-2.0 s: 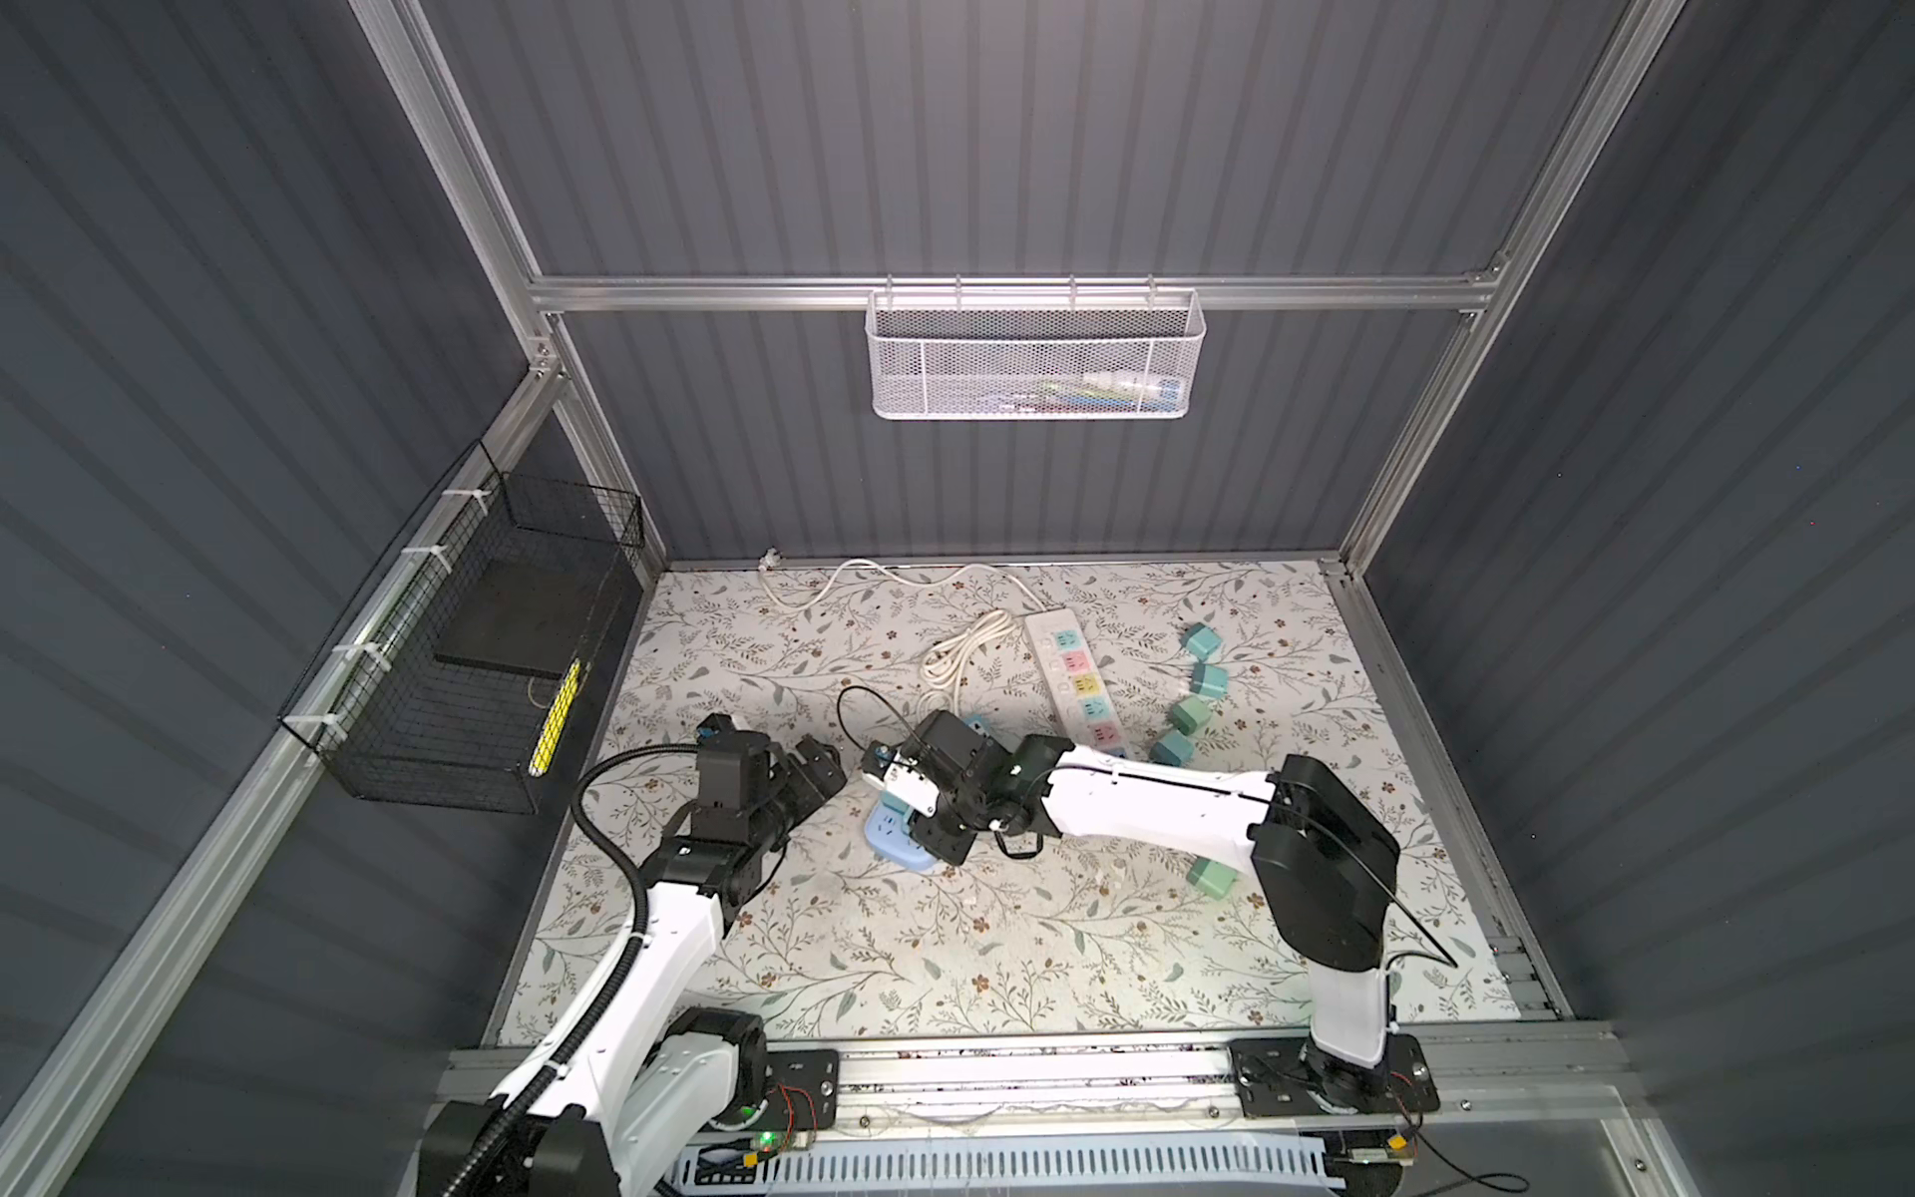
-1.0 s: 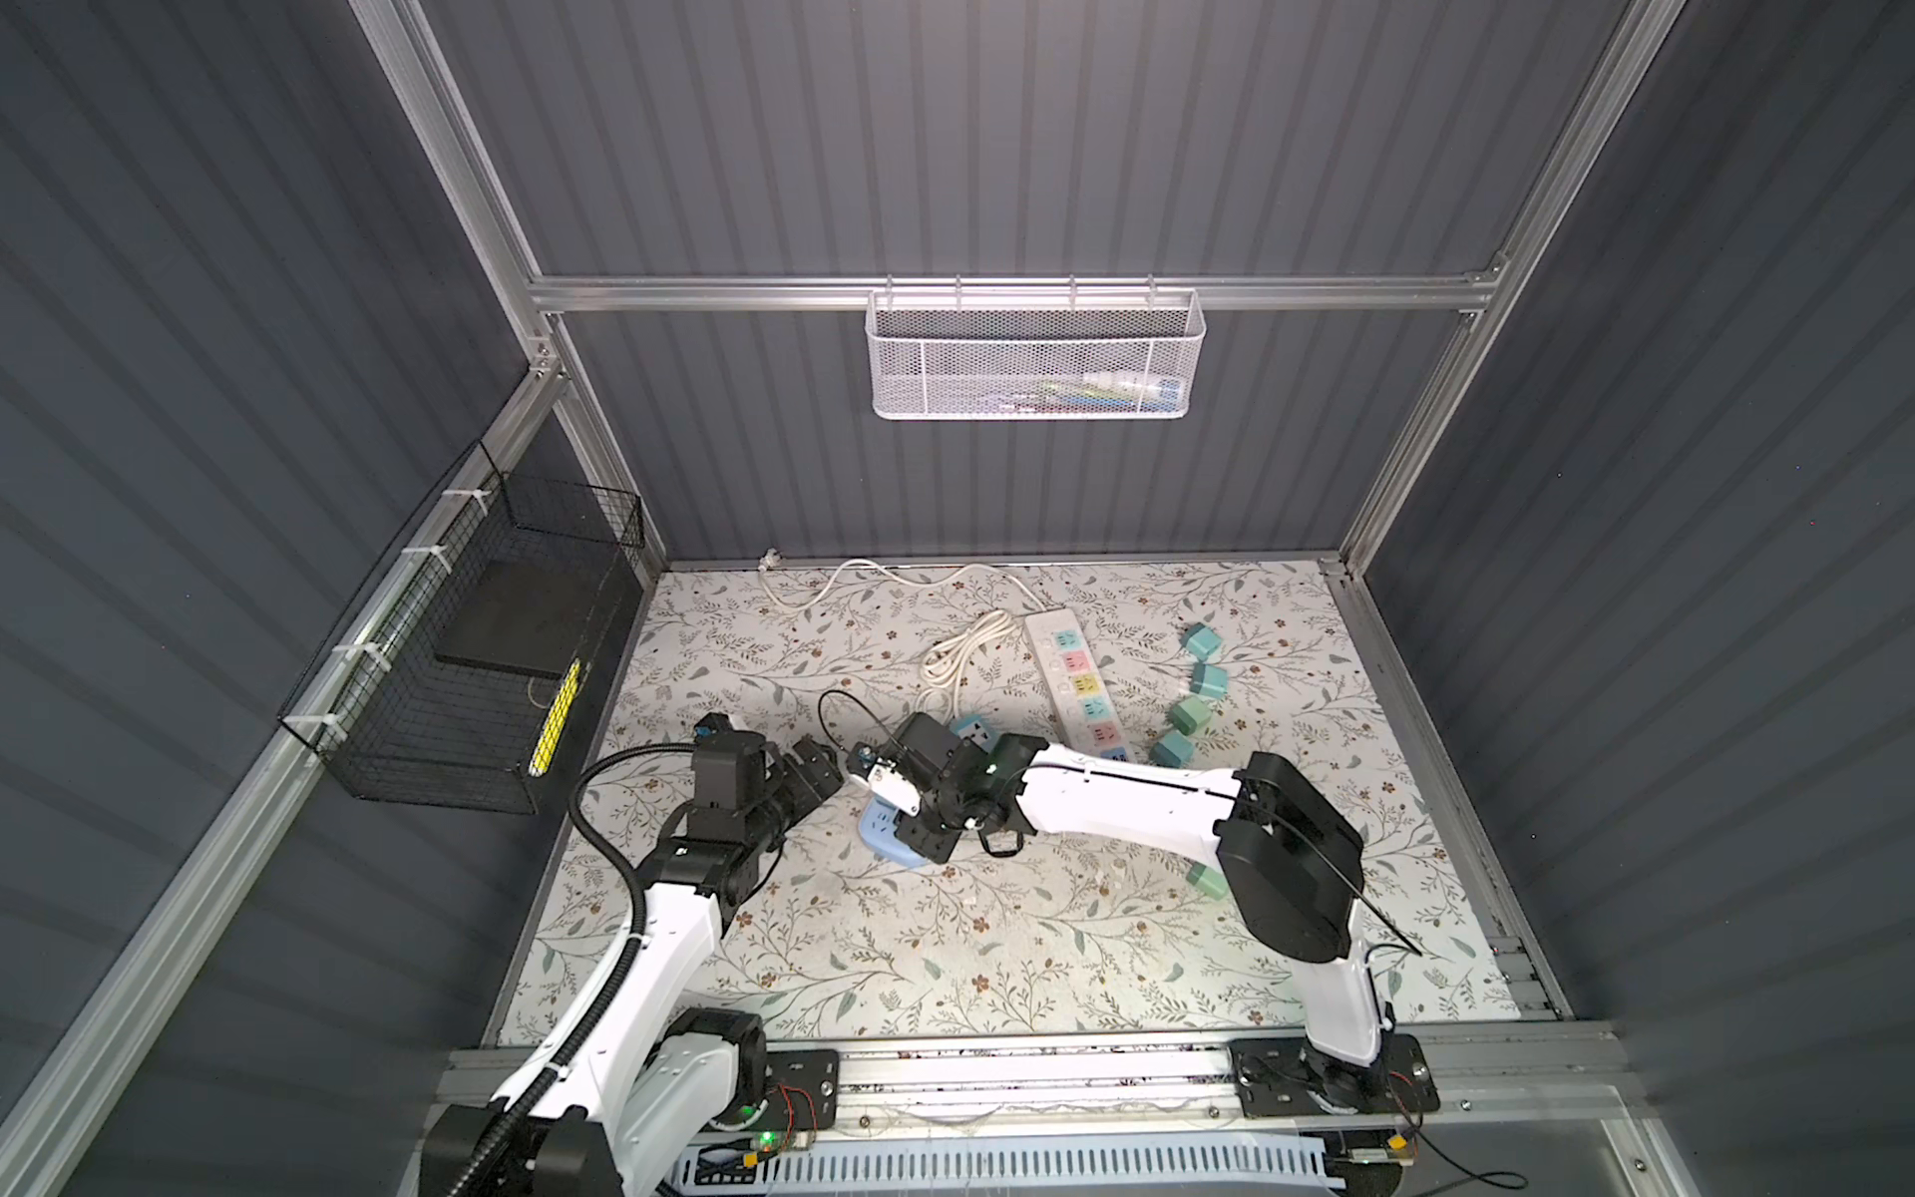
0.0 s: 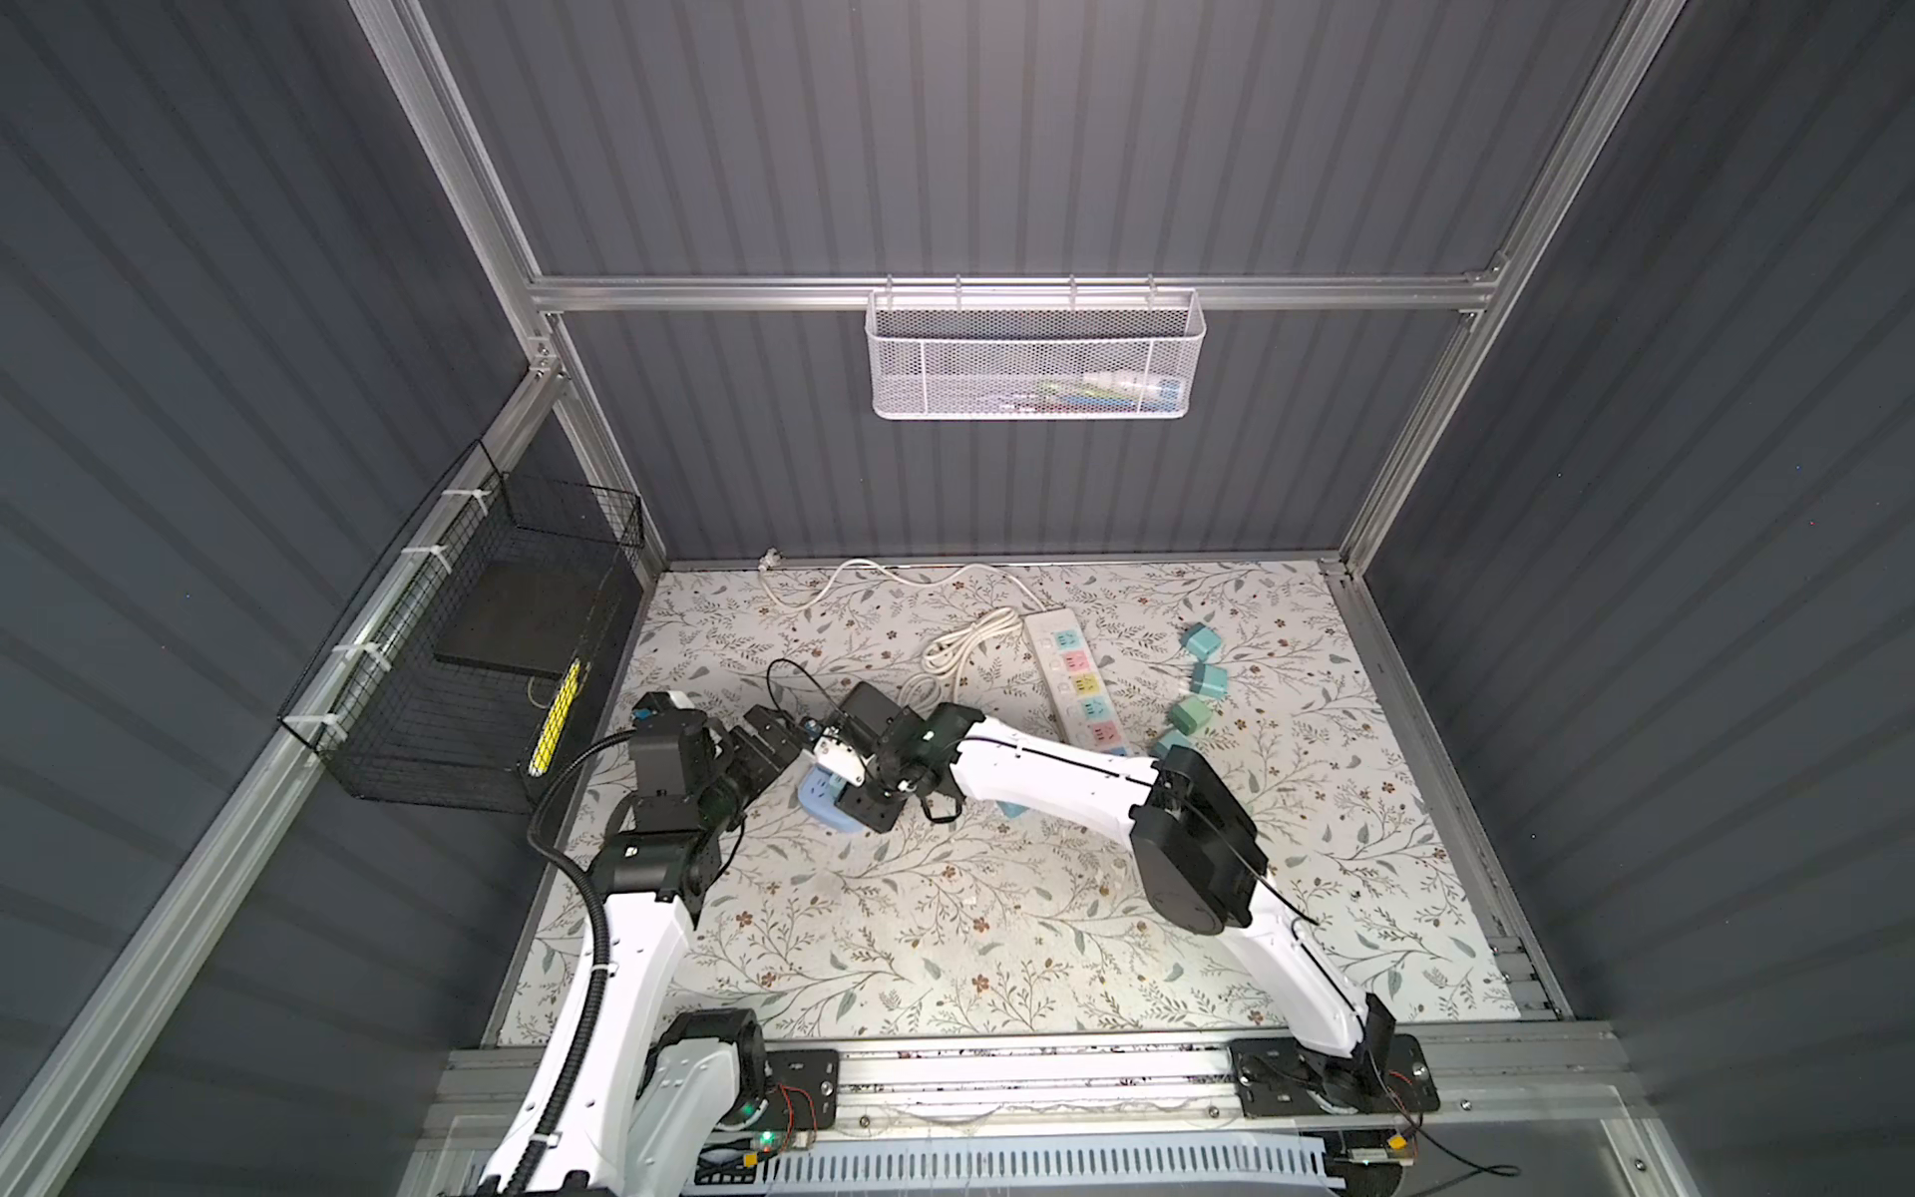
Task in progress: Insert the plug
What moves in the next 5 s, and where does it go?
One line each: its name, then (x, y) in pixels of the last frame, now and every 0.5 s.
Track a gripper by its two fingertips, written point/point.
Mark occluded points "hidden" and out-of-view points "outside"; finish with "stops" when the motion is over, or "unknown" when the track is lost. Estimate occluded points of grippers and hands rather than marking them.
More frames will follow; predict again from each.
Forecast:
round light blue socket hub: (835, 796) (845, 791) (847, 788) (840, 785) (826, 775) hidden hidden (796, 754) (796, 754) hidden hidden
robot's left gripper: (735, 770)/(787, 717) (756, 765)/(805, 725) (925, 784)/(942, 784) (898, 806)/(907, 805) (864, 782)/(870, 781) (858, 744)/(863, 743) (854, 704)/(873, 697) (864, 695)/(909, 681) (854, 721)/(902, 707) stops
robot's right gripper: (845, 814)/(864, 779) (921, 779)/(951, 742) (1075, 729)/(1120, 721) (1102, 760)/(1152, 762) (973, 761)/(1024, 734) (972, 784)/(1009, 765) (949, 815)/(1002, 801) (1139, 684)/(1200, 699) (1151, 722)/(1207, 742) (1153, 743)/(1198, 762) (1160, 748)/(1189, 759)

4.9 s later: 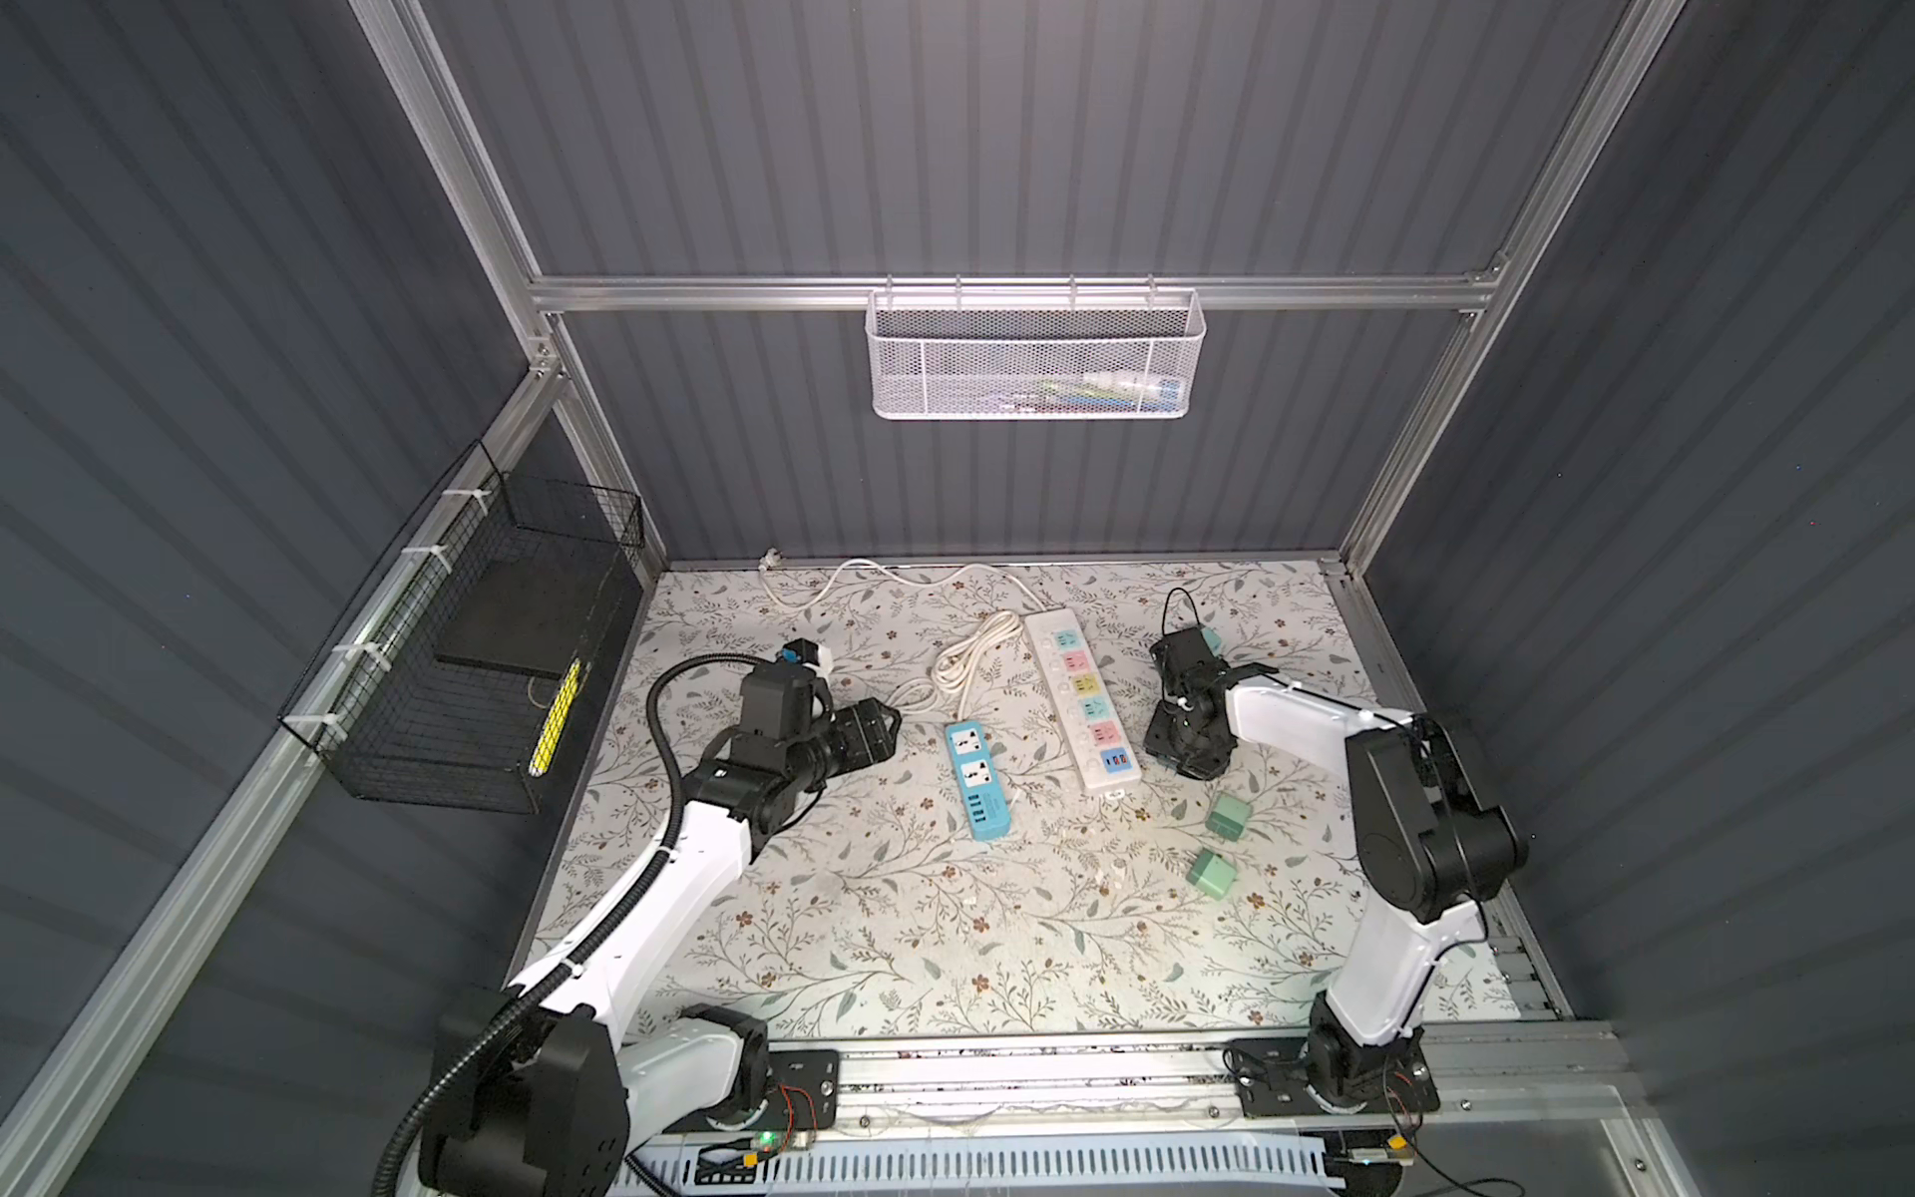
teal plug: hidden hidden hidden (1032, 850) (1032, 852) hidden hidden hidden hidden (1056, 802) (1062, 796)
robot's left gripper: (852, 733)/(901, 718) (835, 740)/(883, 718) (826, 761)/(873, 735) (874, 755)/(924, 744) (1000, 796)/(1043, 823) (1018, 828)/(1050, 859) (1022, 843)/(1046, 866) (1016, 847)/(1044, 874) (1019, 851)/(1042, 875) (1033, 798)/(1058, 825) (1042, 789)/(1066, 817)
robot's right gripper: (1159, 749)/(1188, 761) (1049, 817)/(1081, 816) (1026, 854)/(1073, 856) (1010, 846)/(1059, 851) (1155, 729)/(1205, 740) (1143, 745)/(1177, 748) (1145, 746)/(1180, 750) (1145, 746)/(1183, 749) (1156, 744)/(1191, 748) (1147, 762)/(1181, 763) (1071, 790)/(1090, 782)

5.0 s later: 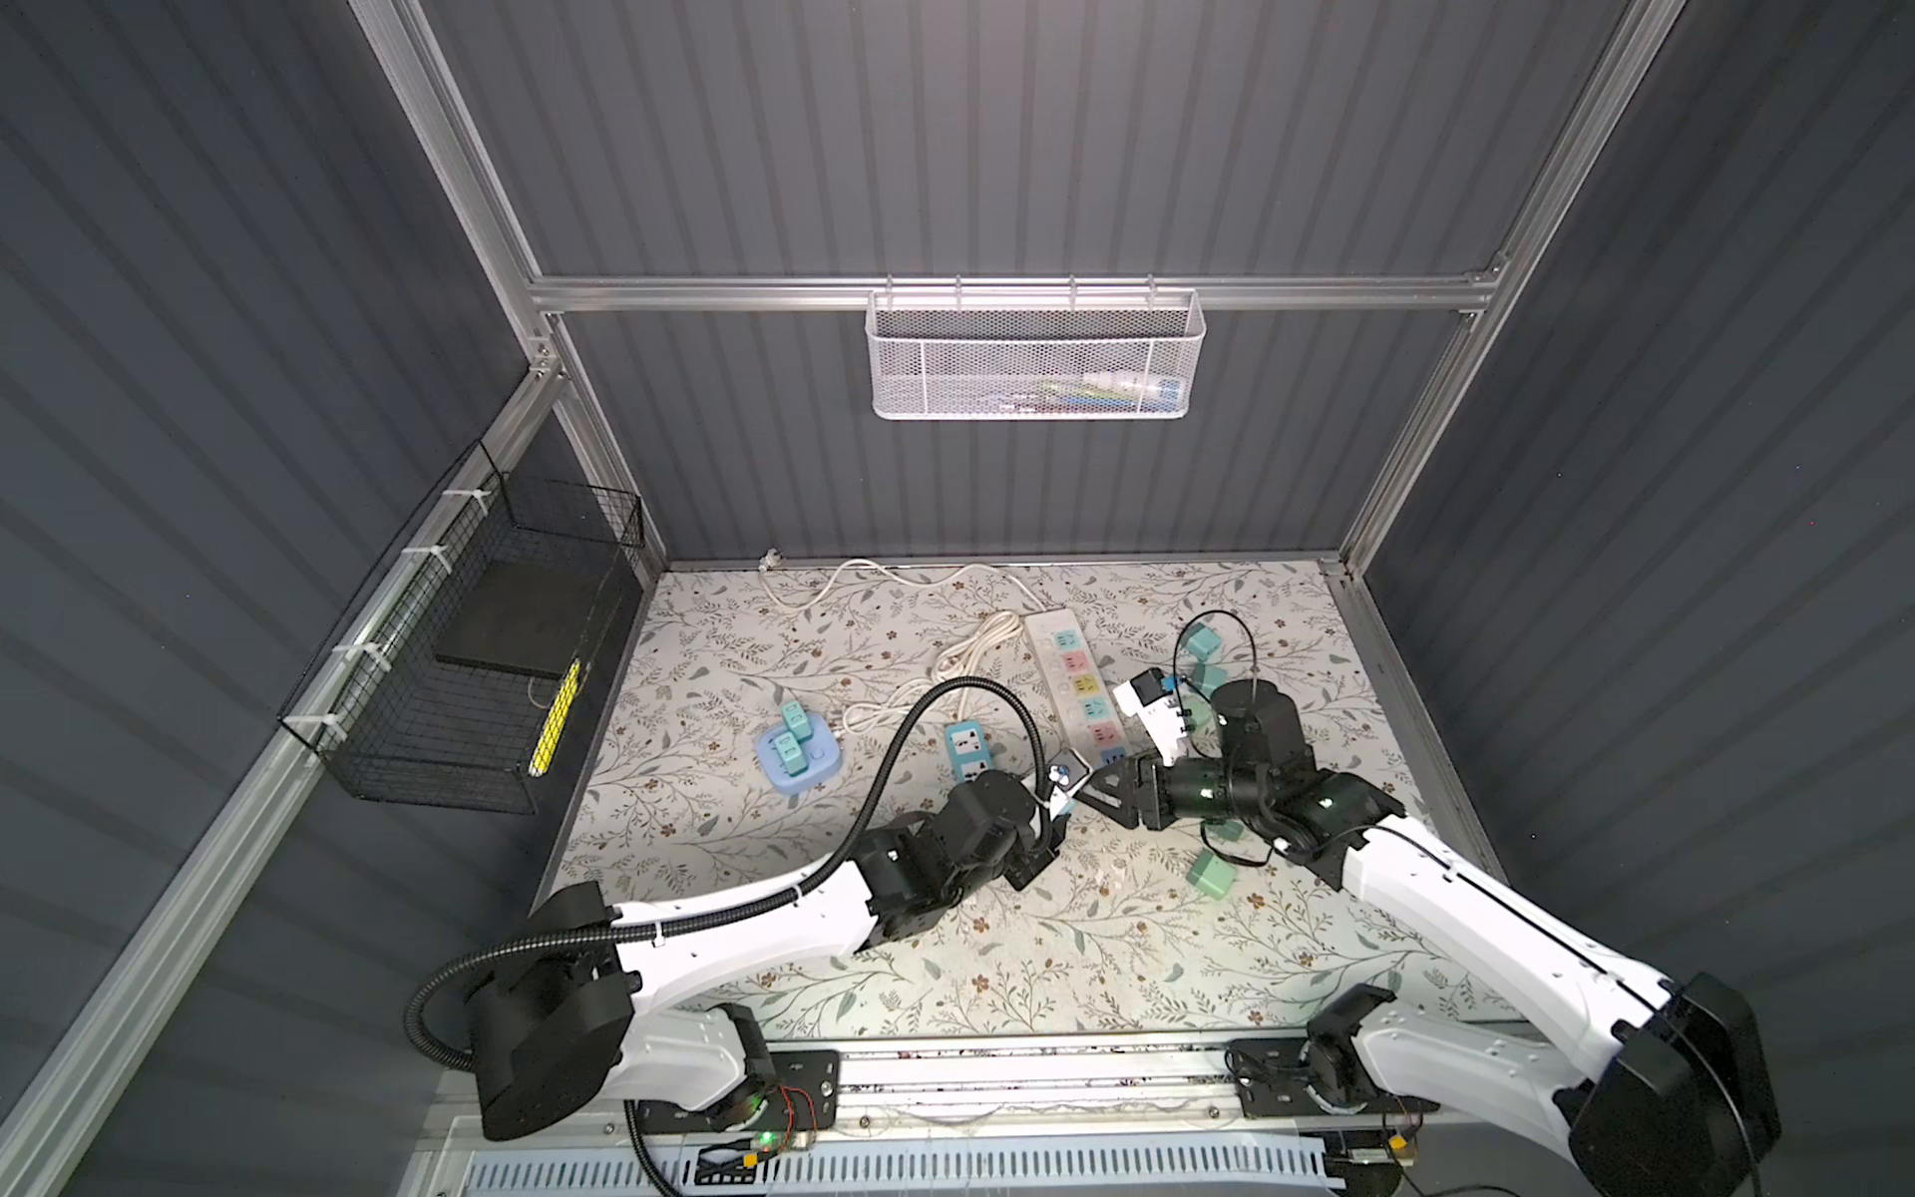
teal plug: (1062, 796) (1064, 796) (1058, 790) (1028, 765) (1009, 746) (996, 737) (982, 728) (978, 727) hidden hidden hidden
robot's left gripper: (1042, 789)/(1066, 817) (1044, 790)/(1067, 819) (1013, 770)/(1057, 812) (844, 774)/(920, 779) (781, 810)/(864, 793) stops
robot's right gripper: (1071, 790)/(1090, 782) (1050, 806)/(1061, 801) (1048, 795)/(1059, 789) (1024, 778)/(1038, 772) (1000, 755)/(1016, 750) (977, 728)/(994, 724) (971, 726)/(988, 722) (973, 733)/(991, 729) stops

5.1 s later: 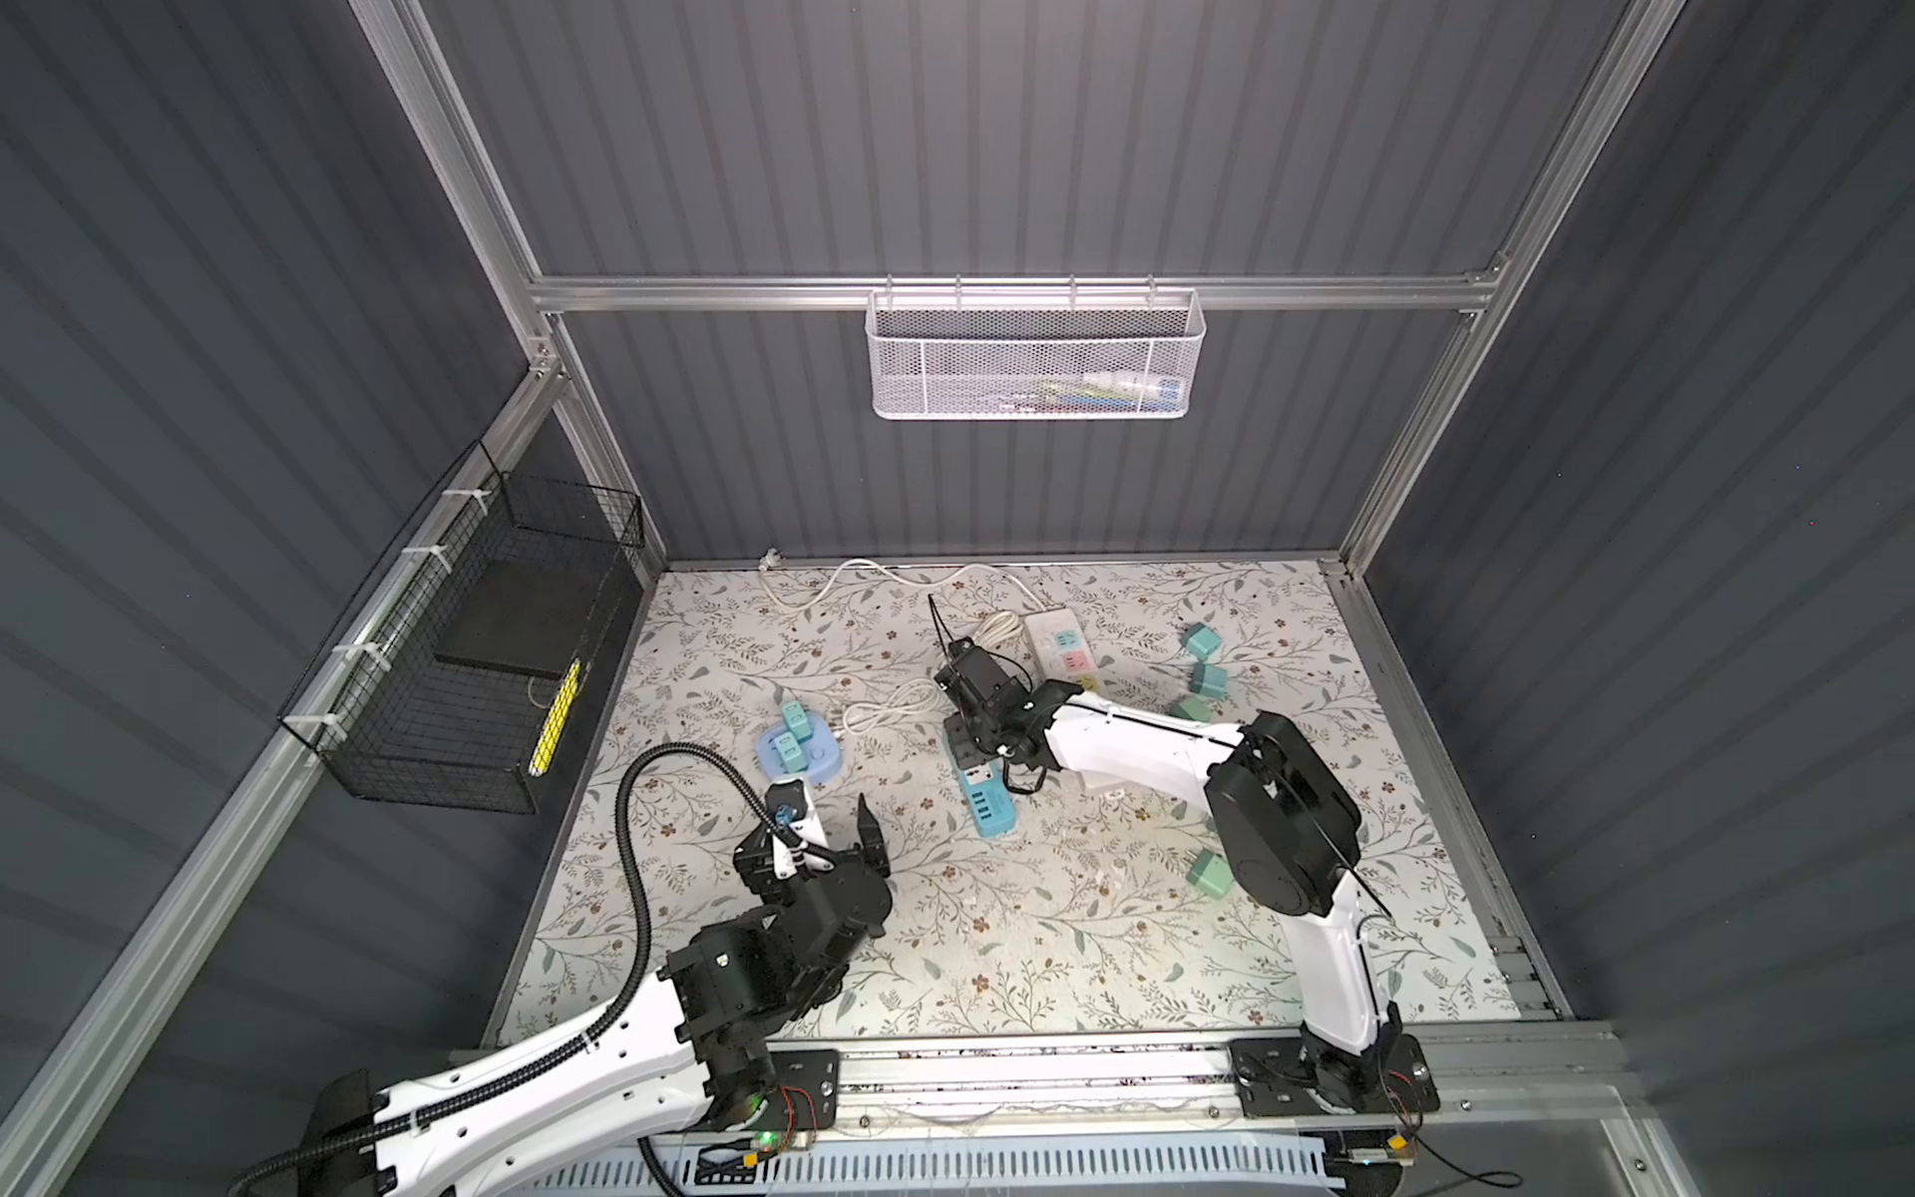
green plug: (1212, 874) (1212, 874) (1212, 874) (1212, 874) (1212, 874) (1206, 871) hidden hidden hidden (1056, 874) (1056, 874)
robot's left gripper: (777, 815)/(862, 800) (783, 805)/(872, 794) (808, 783)/(897, 778) (849, 753)/(937, 754) (908, 755)/(989, 770) (915, 753)/(994, 771) (912, 750)/(992, 767) (876, 746)/(959, 756) (893, 751)/(974, 764) (923, 752)/(1000, 770) (969, 762)/(1030, 784)
robot's right gripper: (961, 739)/(979, 733) (952, 760)/(995, 742) (1017, 749)/(1086, 727) (1171, 734)/(1239, 749) (1201, 826)/(1263, 853) (1182, 854)/(1231, 878) (1172, 862)/(1209, 875) (1039, 878)/(1077, 868) (1037, 891)/(1095, 868) (1071, 901)/(1128, 880) (1092, 860)/(1158, 841)

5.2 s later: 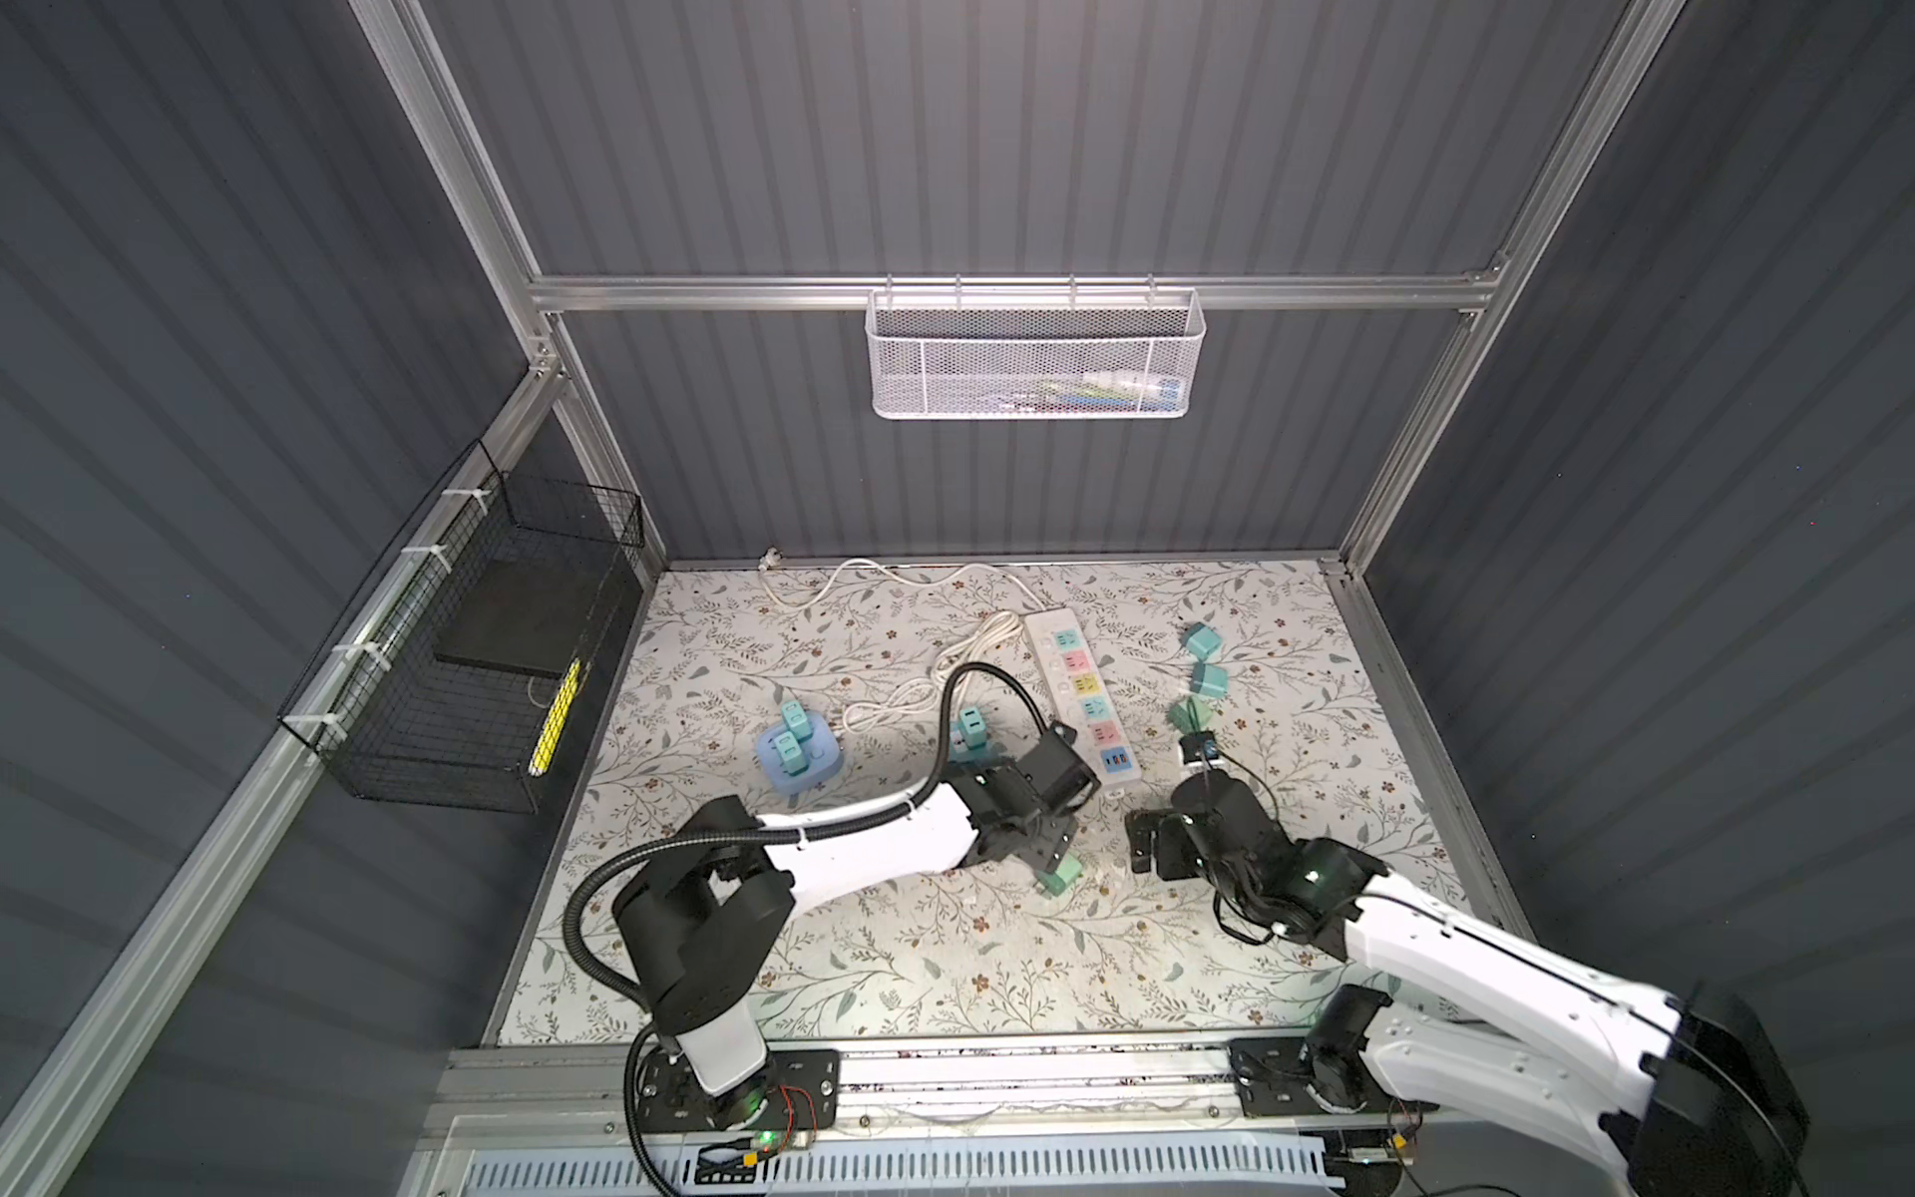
green plug: (1056, 874) hidden hidden hidden (1047, 832) (1053, 823) (1060, 810) (1044, 787) (1007, 764) (990, 760) (990, 763)
robot's left gripper: (1003, 803)/(1055, 833) (1034, 853)/(1073, 885) (1034, 867)/(1065, 896) (1037, 859)/(1065, 884) (1032, 854)/(1056, 877) (1043, 808)/(1068, 833) (1044, 799)/(1069, 825) (995, 775)/(1050, 815) (806, 805)/(886, 785) (789, 813)/(870, 788) (787, 815)/(869, 791)
robot's right gripper: (1128, 821)/(1203, 813) (1186, 776)/(1240, 790) (1177, 784)/(1231, 797) (1171, 779)/(1225, 790) (1169, 788)/(1213, 796) (1082, 796)/(1108, 792) (1040, 807)/(1060, 801) (1034, 796)/(1047, 791) (989, 756)/(1005, 751) stops

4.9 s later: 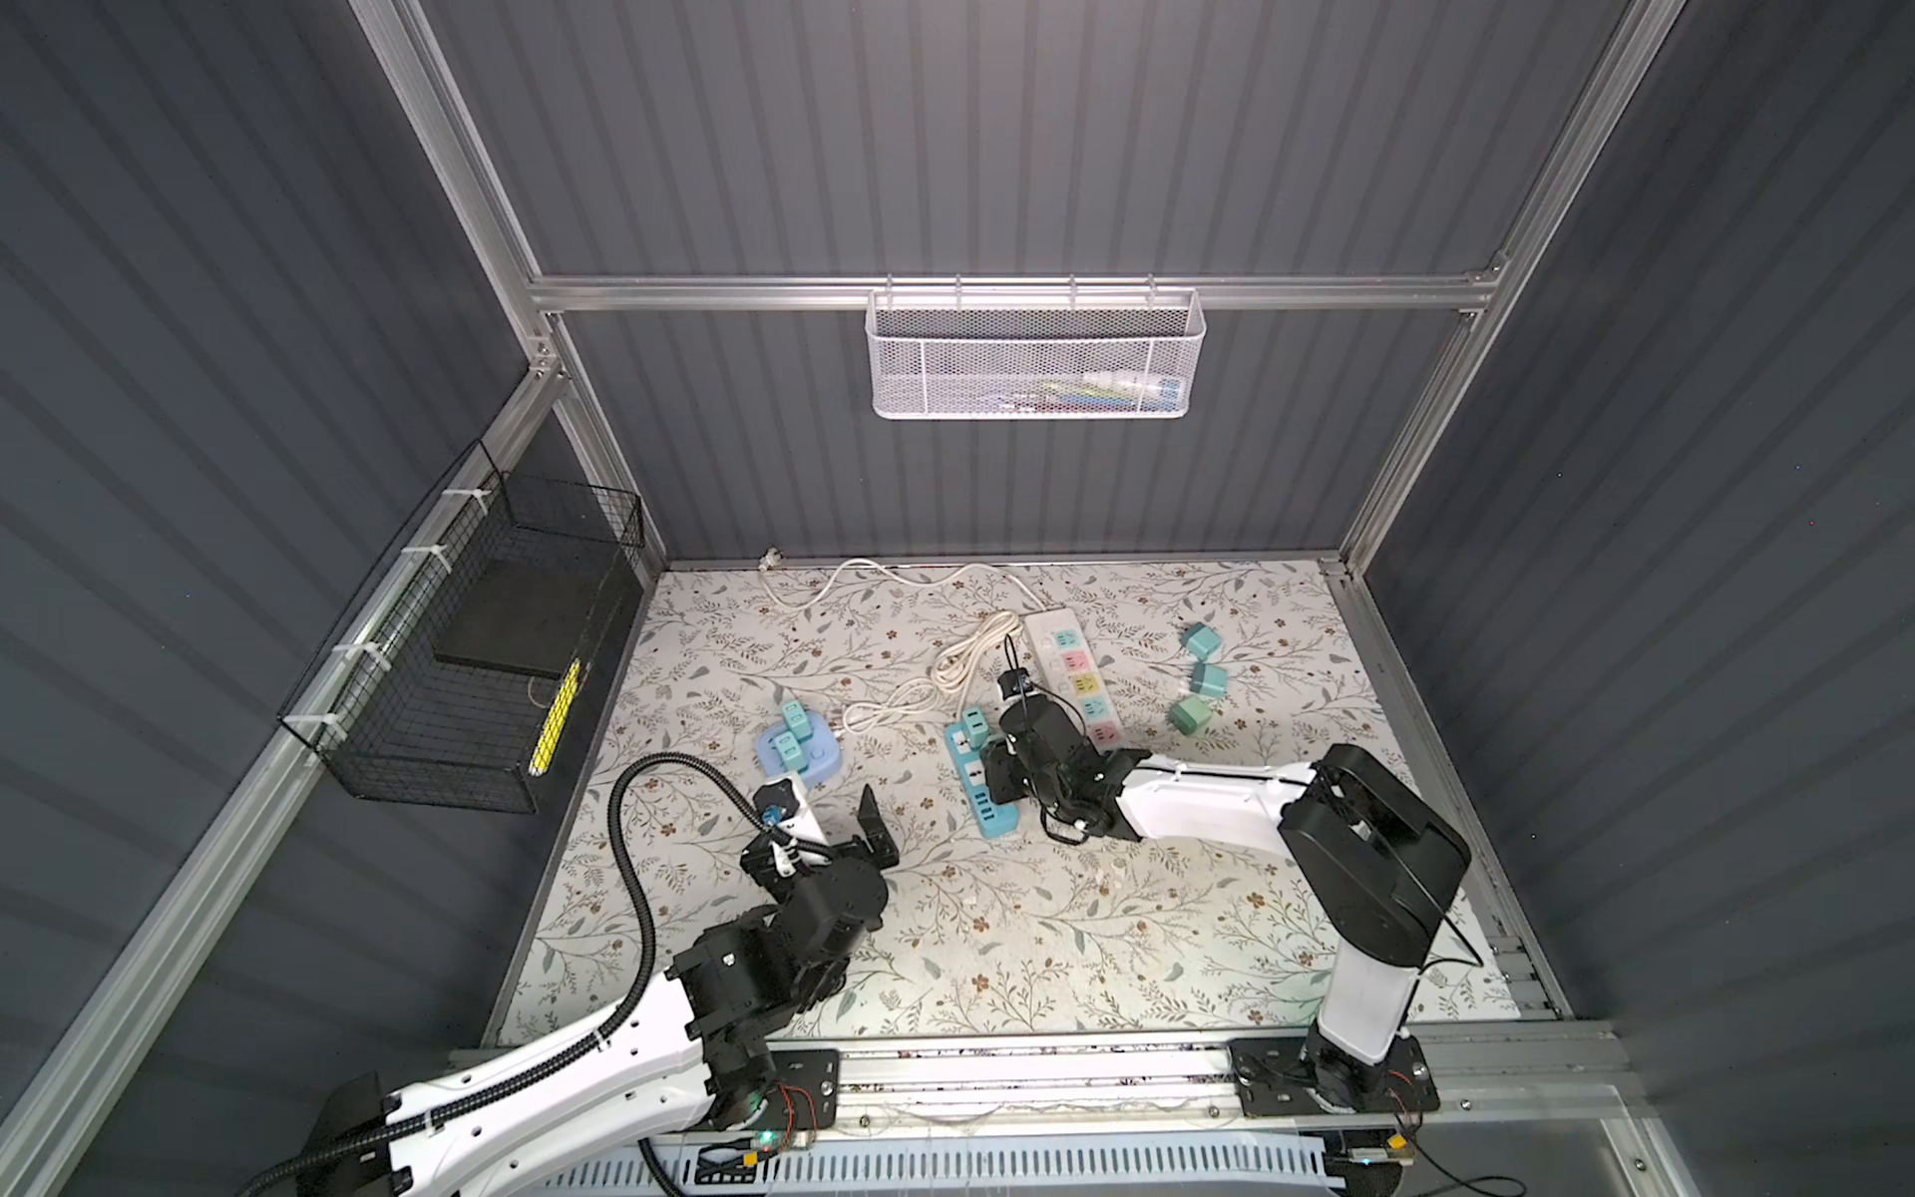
blue power strip: (978, 778) (978, 778) (976, 775) (976, 774) (978, 772) (978, 772) (977, 772) (975, 772) (972, 772) (948, 743) (934, 712)
teal plug: (972, 727) (972, 727) hidden hidden (969, 718) (969, 718) (969, 718) (968, 718) (963, 718) (939, 691) (925, 664)
robot's right gripper: (982, 755)/(999, 751) (977, 756)/(995, 750) (974, 757)/(991, 751) (970, 771)/(1002, 758) (967, 738)/(1012, 721) (983, 739)/(1026, 725) (979, 747)/(1041, 723) (960, 818)/(1025, 786) (975, 823)/(1007, 804) (949, 776)/(979, 758) (928, 755)/(982, 723)

